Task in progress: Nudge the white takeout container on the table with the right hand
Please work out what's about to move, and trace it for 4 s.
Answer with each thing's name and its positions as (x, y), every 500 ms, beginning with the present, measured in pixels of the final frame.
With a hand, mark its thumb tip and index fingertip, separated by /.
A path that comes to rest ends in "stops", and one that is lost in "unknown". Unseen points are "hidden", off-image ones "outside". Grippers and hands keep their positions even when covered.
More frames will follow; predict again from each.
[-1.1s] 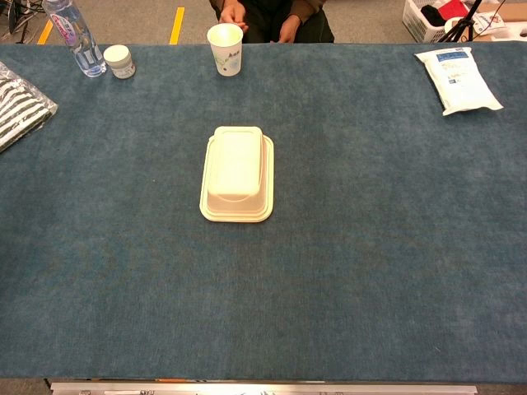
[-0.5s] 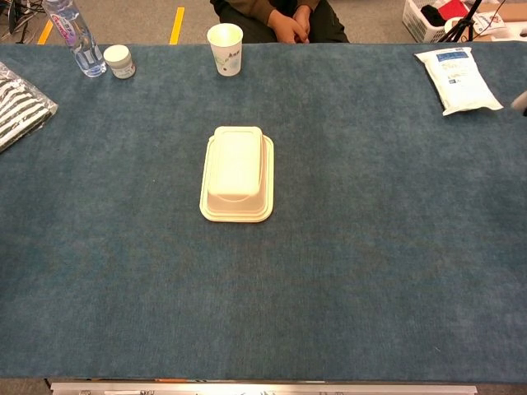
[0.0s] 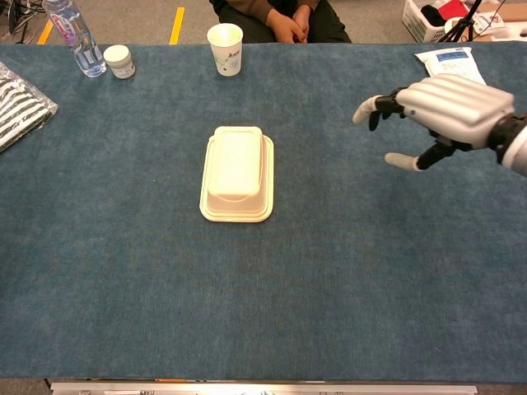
white takeout container: (237, 173) (237, 173) (237, 173) (238, 175) (242, 186) (245, 190) (248, 199) stops
white five-fingered robot hand: (386, 158)/(356, 121) (330, 163)/(302, 131) (281, 152)/(258, 119) (245, 162)/(225, 117) (254, 173)/(233, 127) (261, 173)/(240, 125) (291, 180)/(265, 128) (392, 141)/(371, 76) (521, 128)/(515, 46)

